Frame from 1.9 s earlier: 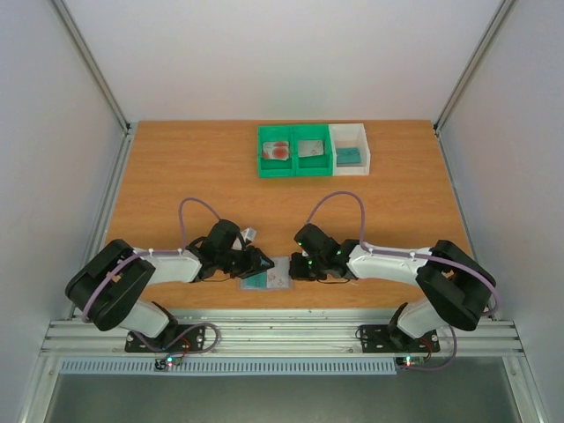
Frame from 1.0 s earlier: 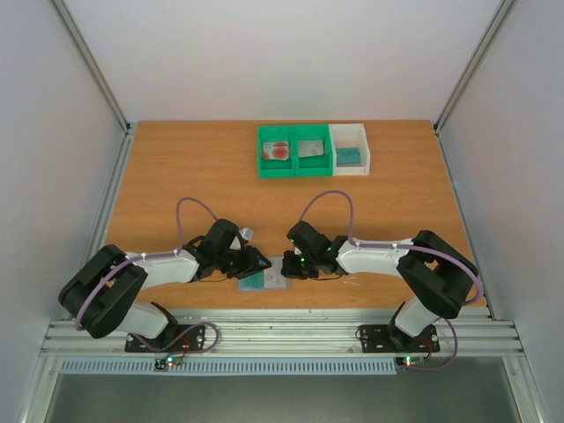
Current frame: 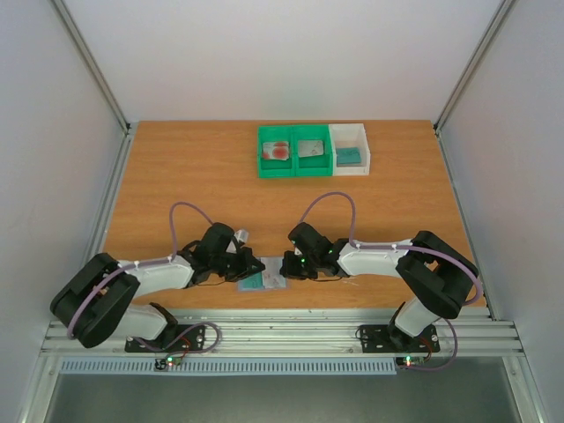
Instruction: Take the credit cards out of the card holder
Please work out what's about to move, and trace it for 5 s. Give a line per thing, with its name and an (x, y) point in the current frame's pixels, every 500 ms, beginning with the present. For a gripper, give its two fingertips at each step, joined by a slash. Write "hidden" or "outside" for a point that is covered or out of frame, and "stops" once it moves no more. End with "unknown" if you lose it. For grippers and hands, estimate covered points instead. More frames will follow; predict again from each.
white card with red pattern: (272, 273) (260, 270) (257, 257) (260, 243) (268, 250) (272, 255) (273, 254) (274, 251) (269, 240) (268, 233) (278, 233)
robot's left gripper: (264, 267)/(264, 267) (253, 266)/(253, 266) (251, 254)/(251, 254) (252, 239)/(252, 239) (255, 248)/(258, 243) (260, 258)/(265, 260) (265, 267)/(265, 267) (260, 246)/(260, 246) (253, 232)/(253, 232) (251, 229)/(251, 229) (237, 236)/(249, 232)
robot's right gripper: (281, 273)/(281, 273) (281, 273)/(281, 273) (270, 265)/(278, 262) (263, 256)/(274, 254) (273, 256)/(273, 256) (286, 279)/(286, 279) (290, 286)/(291, 282) (290, 269)/(299, 260) (277, 252)/(280, 250) (279, 244)/(279, 244) (289, 247)/(289, 247)

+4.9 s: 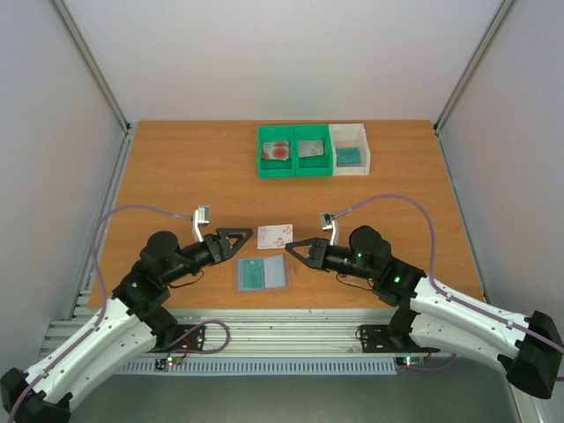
white card with red pattern: (275, 236) (298, 213) (311, 199) (314, 184) (315, 169) (316, 153) (313, 145) (310, 145) (309, 146) (310, 151) (311, 153)
robot's left gripper: (241, 235)/(250, 231) (229, 242)/(250, 240) (231, 245)/(254, 243) (231, 240)/(256, 238) (225, 236)/(251, 239) stops
robot's right gripper: (287, 248)/(287, 248) (306, 224)/(306, 224) (318, 208)/(318, 208) (322, 189)/(322, 189) (324, 168)/(324, 168) (322, 156)/(322, 156) (318, 148)/(318, 148) (313, 149)/(313, 149) (311, 149)/(311, 149) (311, 151)/(315, 151) (313, 148)/(322, 149)

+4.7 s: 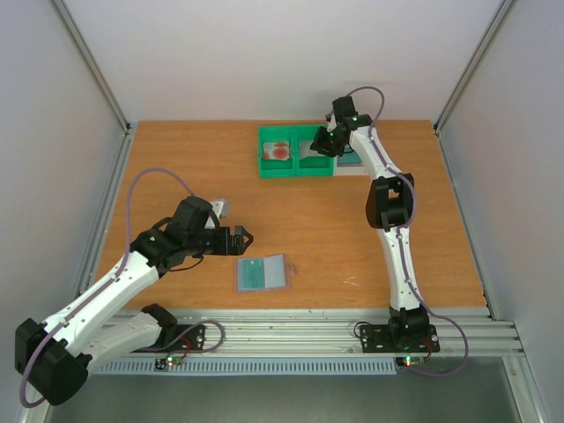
robot's left gripper: (223, 238)/(252, 240) (227, 243)/(254, 244) (229, 257)/(253, 256) (235, 261)/(253, 260) (236, 268)/(249, 266) (242, 265)/(250, 263) (246, 270)/(247, 270) (246, 271)/(247, 270) (248, 270)/(248, 270) (246, 269)/(251, 268) (241, 270)/(246, 269)
robot's right gripper: (311, 149)/(318, 149) (314, 148)/(324, 148) (309, 183)/(319, 183) (297, 225)/(305, 223) (271, 251)/(277, 249) (262, 259)/(266, 258) (261, 265)/(265, 264) (261, 268)/(264, 267) stops

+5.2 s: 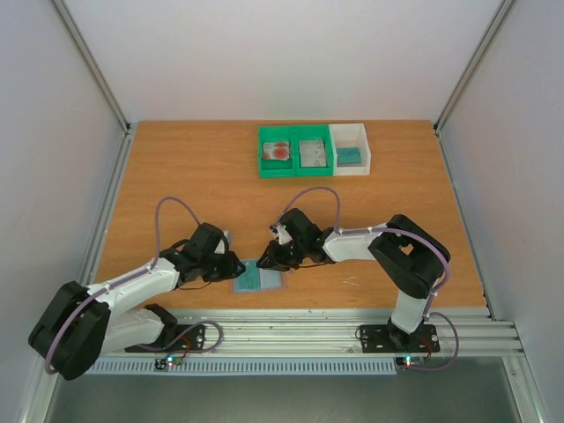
teal VIP card: (248, 275) (249, 275) (251, 274) (252, 273) (254, 273) (257, 273) (259, 272) (266, 268) (274, 264) (274, 274) (274, 282)
robot's left gripper: (238, 271)/(244, 269) (237, 274)/(241, 273) (239, 273)/(239, 273) (239, 273)/(239, 273) (240, 271)/(241, 271) (240, 271)/(242, 271) (241, 270)/(242, 270) (241, 270)/(242, 270) (237, 265)/(245, 264) (253, 259)/(262, 261) (261, 270)/(263, 271)
robot's right gripper: (257, 267)/(260, 267) (255, 269)/(258, 268) (257, 270)/(258, 269) (258, 269)/(258, 269) (262, 268)/(262, 268) (266, 267)/(267, 267) (265, 267)/(265, 267) (271, 263)/(271, 263) (278, 256)/(278, 256) (281, 268)/(281, 268) (279, 276)/(279, 276)

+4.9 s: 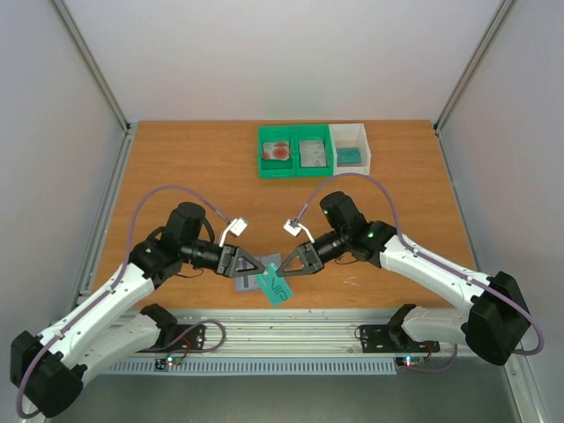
teal VIP card: (274, 284) (274, 269) (275, 255) (274, 236) (271, 225) (270, 225) (271, 225) (280, 209) (304, 181) (333, 161) (350, 148)
robot's left gripper: (260, 268)/(263, 270) (262, 271)/(262, 271) (262, 256)/(262, 256) (260, 225)/(260, 225) (254, 219)/(254, 219) (252, 221)/(252, 221) (246, 227)/(252, 221) (229, 239)/(247, 232) (217, 246)/(240, 244) (214, 246)/(240, 246) (214, 240)/(242, 240)
robot's right gripper: (279, 275)/(279, 275) (278, 275)/(277, 273) (286, 265)/(293, 254) (284, 244)/(290, 240) (280, 242)/(283, 240) (281, 239)/(281, 239) (282, 240)/(282, 240) (289, 219)/(289, 219) (312, 191)/(312, 191) (343, 169)/(343, 169) (357, 145)/(357, 145)

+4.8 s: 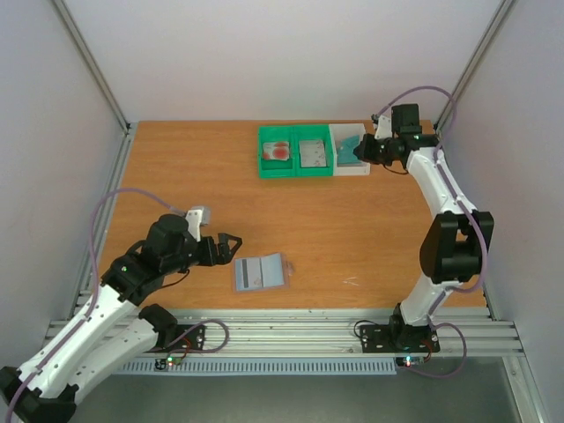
robot's left gripper: (213, 242)/(240, 243) (216, 235)/(244, 235) (215, 233)/(244, 233) (218, 232)/(246, 230) (216, 238)/(243, 233) (216, 242)/(243, 236) (230, 251)/(253, 246) (231, 258)/(252, 253) (234, 265)/(252, 259) (232, 271)/(249, 263) (232, 270)/(248, 263)
robot's right gripper: (355, 152)/(355, 152) (357, 141)/(357, 141) (351, 146)/(351, 146) (357, 154)/(357, 154) (357, 154)/(359, 153) (356, 149)/(361, 149) (353, 146)/(359, 146) (324, 180)/(330, 180) (295, 222)/(301, 221) (270, 253)/(275, 252) (260, 267)/(264, 266)

